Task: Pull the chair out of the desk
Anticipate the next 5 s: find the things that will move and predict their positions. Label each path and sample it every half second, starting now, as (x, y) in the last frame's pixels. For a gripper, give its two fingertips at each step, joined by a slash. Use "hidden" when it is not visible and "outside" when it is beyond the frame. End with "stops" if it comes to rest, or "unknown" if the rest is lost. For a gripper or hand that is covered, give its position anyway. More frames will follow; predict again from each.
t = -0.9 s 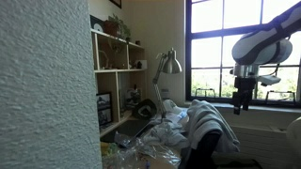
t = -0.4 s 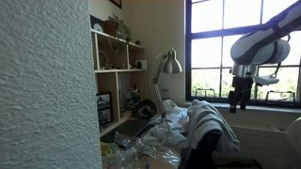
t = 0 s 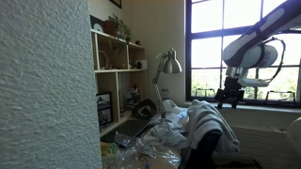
black office chair: (199, 146) (199, 146) (199, 146) (199, 146) (201, 145) (204, 145) (216, 145) (227, 146) (231, 146) stops
grey hooded sweatshirt: (208, 126) (208, 126) (208, 126) (208, 126) (208, 126) (208, 126) (221, 127) (234, 128) (239, 128) stops
gripper: (233, 108)/(220, 108) (222, 111)/(208, 112) (217, 116)/(204, 116) (219, 123)/(206, 123) (222, 124)/(208, 125) (228, 124)/(214, 123) (241, 125)/(226, 123) (263, 127)/(246, 125) (275, 127)/(257, 125) (269, 123)/(252, 123) (262, 113)/(246, 115)

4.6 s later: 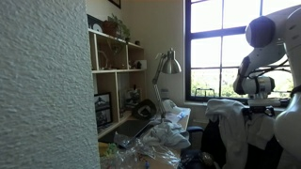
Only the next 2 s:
gripper: (268, 122)/(251, 122) (259, 109)/(243, 112) (241, 97)/(227, 99) (231, 92)/(217, 94) (231, 91)/(217, 94)

